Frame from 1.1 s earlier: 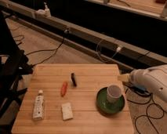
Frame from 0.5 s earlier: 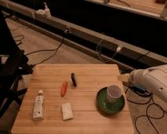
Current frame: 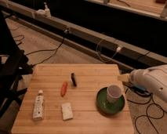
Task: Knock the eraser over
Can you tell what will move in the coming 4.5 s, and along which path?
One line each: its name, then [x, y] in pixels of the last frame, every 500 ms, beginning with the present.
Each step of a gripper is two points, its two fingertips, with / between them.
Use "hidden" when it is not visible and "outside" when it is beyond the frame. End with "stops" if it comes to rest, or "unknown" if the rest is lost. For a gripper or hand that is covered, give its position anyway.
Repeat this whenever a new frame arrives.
black whiteboard eraser: [74, 80] [74, 80] [74, 80] [74, 80] [74, 80] [74, 80] [74, 80] [73, 80] [72, 80] [67, 82]
robot's right gripper: [120, 77]/[140, 75] [121, 77]/[139, 75] [127, 76]/[132, 75] [120, 70]/[121, 70] [103, 73]/[104, 73] [94, 76]/[95, 76] [94, 77]/[95, 77] [85, 77]/[86, 77] [74, 76]/[75, 76] [70, 74]/[72, 73]

